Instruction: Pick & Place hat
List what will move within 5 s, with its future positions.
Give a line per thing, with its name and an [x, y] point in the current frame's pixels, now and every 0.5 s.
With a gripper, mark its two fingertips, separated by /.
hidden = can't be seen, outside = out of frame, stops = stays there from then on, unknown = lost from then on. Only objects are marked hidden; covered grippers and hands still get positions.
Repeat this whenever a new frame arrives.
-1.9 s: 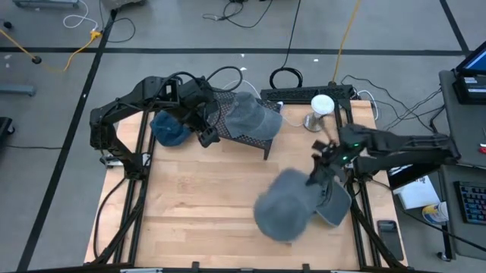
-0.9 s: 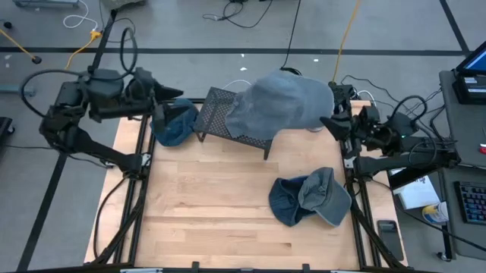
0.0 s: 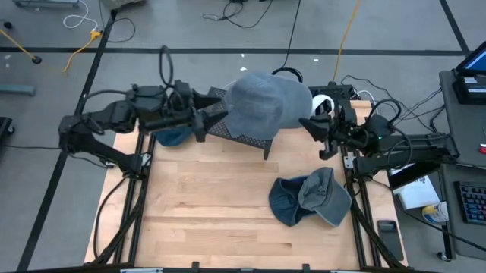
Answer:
grey baseball cap: [267, 102] [271, 107] [273, 105] [271, 114] [251, 119] [239, 119] [237, 110] [241, 104] [254, 102] [255, 106] [255, 109]
robot's left gripper: [222, 98]/[229, 111] [235, 101]/[243, 114] [237, 101]/[242, 107] [246, 113]/[246, 114] [237, 107]/[236, 107] [227, 103]/[227, 104] [224, 94]/[224, 94] [244, 83]/[244, 83] [255, 84]/[255, 84] [255, 91]/[255, 91] [259, 92]/[259, 92]
robot's right gripper: [300, 118]/[300, 118] [301, 121]/[301, 120] [307, 119]/[307, 119] [302, 128]/[301, 124] [302, 143]/[300, 134] [308, 154]/[304, 145] stops

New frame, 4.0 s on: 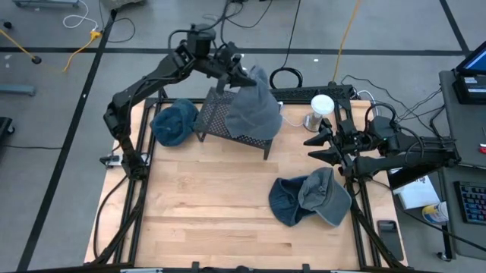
grey baseball cap: [254, 102] [255, 106] [255, 109] [255, 112] stops
robot's left gripper: [255, 84]/[255, 84] [255, 91]/[255, 91] [259, 92]/[259, 92] [258, 97]/[258, 97] [247, 98]/[247, 98] [245, 104]/[245, 105] [243, 102]/[247, 107] [235, 88]/[243, 98] [227, 85]/[234, 96] [223, 97]/[228, 109] [224, 104]/[227, 116]
robot's right gripper: [309, 153]/[304, 144] [309, 153]/[304, 144] [308, 153]/[304, 144] [308, 154]/[304, 145] [308, 154]/[304, 145] [308, 154]/[304, 145] [307, 155]/[303, 146] [307, 155]/[303, 146] [302, 159]/[299, 147] [305, 182]/[301, 173] [307, 208]/[305, 197]

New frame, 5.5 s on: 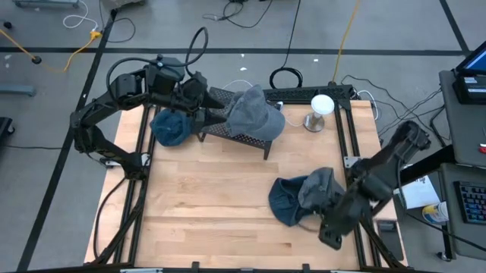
grey baseball cap: [325, 196] [325, 196] [325, 196] [325, 196] [328, 196] [332, 192] [332, 188] [331, 186] [324, 179] [307, 166] [291, 160]
robot's right gripper: [320, 237]/[324, 226] [320, 229]/[327, 218] [323, 220]/[331, 211] [331, 219]/[333, 217] [337, 214]/[338, 213] [348, 207]/[348, 206] [356, 197]/[356, 197] [358, 194]/[358, 194] [354, 192]/[354, 191] [328, 180]/[328, 179] [314, 181]/[314, 181]

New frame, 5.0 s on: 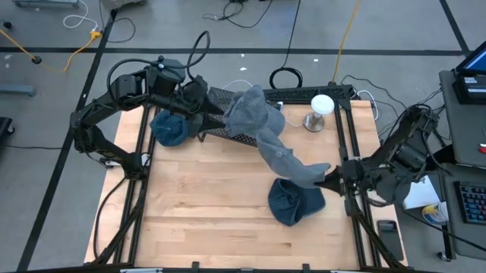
grey baseball cap: [291, 160] [279, 170] [255, 155] [240, 151] [231, 141] [229, 142] [229, 143] [181, 116] [188, 100] [192, 98] [196, 96]
robot's left gripper: [224, 113]/[225, 126] [221, 115]/[218, 129] [212, 112]/[208, 126] [211, 114]/[207, 127] [207, 125]/[201, 136] [205, 130]/[203, 133] [200, 131]/[200, 131] [187, 100]/[186, 100] [180, 76]/[180, 76] [177, 64]/[177, 64] [184, 72]/[184, 72]
robot's right gripper: [314, 181]/[314, 181] [304, 187]/[303, 186] [284, 170]/[284, 170] [272, 162]/[272, 162] [263, 151]/[263, 151] [263, 151]/[262, 151] [261, 153]/[258, 151] [256, 156]/[253, 146] [241, 137]/[241, 130] [236, 113]/[234, 114] [229, 107]/[220, 111]

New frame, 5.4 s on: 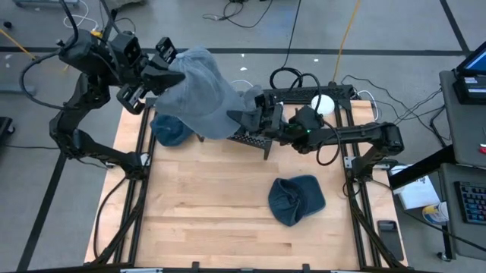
grey baseball cap: [200, 95] [203, 96] [241, 105] [259, 108] [260, 107] [257, 111] stops
robot's left gripper: [185, 75]/[185, 75] [185, 72]/[179, 81] [183, 59]/[172, 77] [185, 59]/[175, 76] [186, 61]/[177, 79] [186, 61]/[178, 79] [186, 62]/[179, 79] [188, 65]/[181, 82] [189, 67]/[183, 83] [188, 63]/[182, 79] [188, 63]/[182, 79]
robot's right gripper: [228, 111]/[224, 113] [233, 116]/[233, 116] [265, 117]/[265, 117] [281, 118]/[281, 119] [275, 111]/[275, 111] [271, 117]/[271, 117] [271, 120]/[271, 120] [272, 118]/[274, 122] [281, 111]/[284, 115] [293, 114]/[297, 117] [291, 145]/[296, 146]

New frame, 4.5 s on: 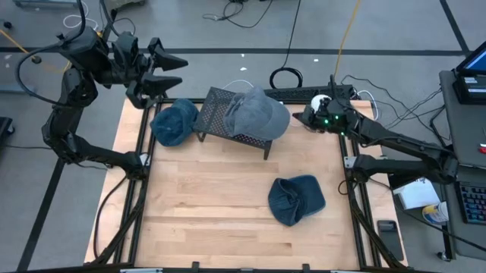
dark blue baseball cap: [296, 199] [296, 199] [296, 199] [296, 199] [296, 199] [296, 199] [296, 200] [292, 198] [267, 175] [260, 138] [255, 111]
robot's left gripper: [188, 63]/[182, 79] [188, 63]/[182, 79] [188, 65]/[182, 78] [190, 70]/[183, 84] [190, 76]/[181, 88] [192, 81]/[184, 94] [191, 82]/[184, 94] [192, 82]/[184, 92] [193, 88]/[188, 95] [200, 94]/[194, 103] [221, 92]/[219, 100]
robot's right gripper: [293, 114]/[297, 117] [291, 145]/[296, 146] [297, 161]/[301, 157] [305, 165]/[306, 157] [306, 173]/[305, 165] [303, 180]/[302, 172] [300, 183]/[298, 178] [303, 179]/[302, 178] [291, 154]/[291, 154] [292, 116]/[292, 116] [291, 98]/[291, 98]

